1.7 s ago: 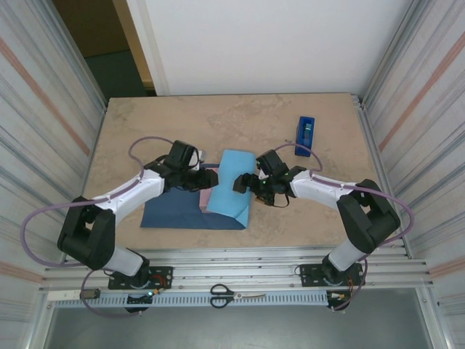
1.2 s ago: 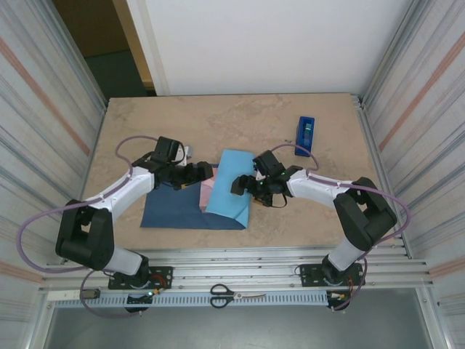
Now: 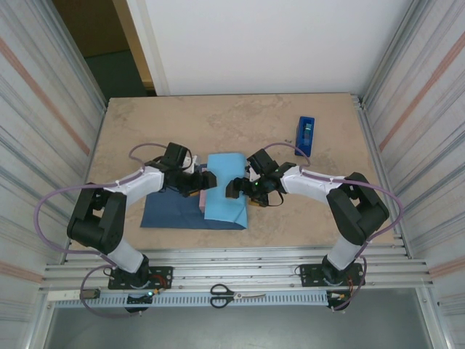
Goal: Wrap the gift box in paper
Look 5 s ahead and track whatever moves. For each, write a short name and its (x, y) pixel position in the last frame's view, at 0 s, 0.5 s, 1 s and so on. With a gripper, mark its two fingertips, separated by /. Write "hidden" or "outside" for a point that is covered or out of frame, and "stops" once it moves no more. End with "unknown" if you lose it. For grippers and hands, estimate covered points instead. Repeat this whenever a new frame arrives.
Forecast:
blue wrapping paper: (200, 195) (199, 195) (201, 195) (209, 196) (220, 198) (224, 197) stops
pink gift box: (220, 190) (220, 190) (222, 190) (230, 191) (241, 193) (245, 193) stops
robot's left gripper: (202, 190)/(216, 185) (203, 190)/(214, 186) (204, 190)/(213, 187) (214, 192)/(223, 189) (227, 194)/(235, 190) (228, 193)/(237, 189) (228, 193)/(237, 189) (228, 193)/(237, 190) (228, 193)/(237, 190) (228, 193)/(237, 190) (221, 190)/(237, 185)
robot's right gripper: (228, 197)/(248, 202) (230, 192)/(250, 198) (235, 183)/(254, 192) (249, 174)/(268, 185) (259, 175)/(276, 186) (254, 175)/(272, 185) (254, 174)/(269, 182) (253, 171)/(269, 179) (252, 171)/(268, 180) stops

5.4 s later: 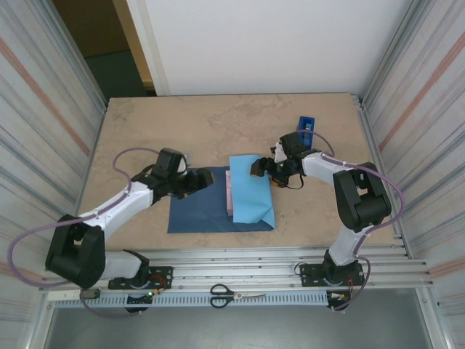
robot's left gripper: (196, 188)/(212, 181) (219, 194)/(239, 193) (221, 206)/(238, 206) (204, 195)/(223, 192) (162, 213)/(179, 200) (168, 215)/(182, 204) (170, 215)/(184, 205) (179, 206)/(191, 197) (166, 214)/(182, 202) (170, 226)/(184, 215) (172, 225)/(186, 213)

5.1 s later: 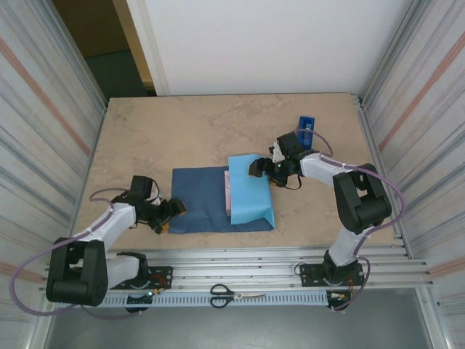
blue wrapping paper: (223, 197) (224, 196) (224, 196) (226, 195) (233, 193) (238, 192) (242, 192) (246, 192) stops
robot's left gripper: (173, 223)/(186, 212) (180, 202)/(191, 194) (184, 203)/(190, 197) (186, 201)/(188, 200) (200, 189)/(200, 189) (225, 190)/(226, 190) (241, 189)/(242, 189) (251, 190)/(252, 190) (253, 193)/(255, 193) (254, 194)/(256, 194) (254, 194)/(259, 194)

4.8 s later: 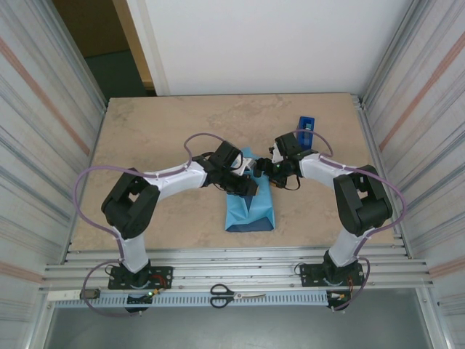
blue wrapping paper: (249, 192) (250, 192) (250, 192) (251, 193) (250, 193) (250, 193) (243, 194) (238, 196) stops
robot's left gripper: (254, 194)/(257, 194) (255, 194)/(262, 194) (256, 194)/(267, 195) (256, 194)/(267, 195) (254, 191)/(266, 192) (219, 176)/(236, 171) (224, 194)/(242, 189) (216, 192)/(234, 186) (215, 193)/(233, 188) (220, 172)/(231, 170) (240, 184)/(245, 183)
robot's right gripper: (250, 175)/(266, 182) (259, 173)/(277, 182) (271, 166)/(289, 176) (259, 176)/(275, 186) (258, 182)/(269, 189) (258, 182)/(269, 188) (257, 183)/(266, 188) (248, 185)/(257, 190) stops

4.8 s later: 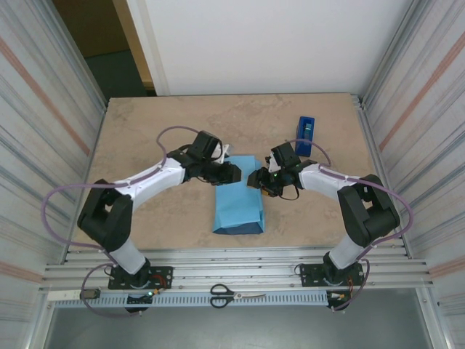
robot's left gripper: (236, 180)/(241, 179) (241, 188)/(244, 187) stops
robot's right gripper: (248, 185)/(258, 190) (248, 185)/(258, 190) (249, 177)/(261, 184) (277, 160)/(287, 168) (309, 138)/(313, 143) (310, 134)/(313, 138) (307, 137)/(310, 141) (306, 137)/(308, 141) (306, 138)/(307, 140) (307, 139)/(307, 139) (307, 133)/(308, 133)

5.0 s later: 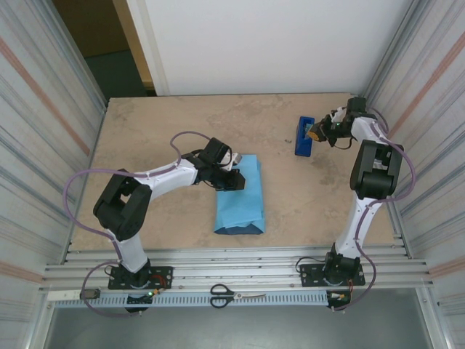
piece of clear tape: (307, 135) (307, 141) (304, 151) (304, 154) (305, 155) (306, 157) (297, 163) (273, 176) (260, 184) (261, 187) (260, 188)
robot's right gripper: (308, 133)/(308, 133) (307, 139)/(308, 140) (304, 154)/(304, 154) (303, 157)/(304, 157) (306, 156)/(306, 157) (307, 157)/(307, 157) (303, 165)/(303, 165) (267, 179)/(267, 179) (259, 185)/(259, 185) (261, 190)/(261, 190) (261, 189)/(262, 190)

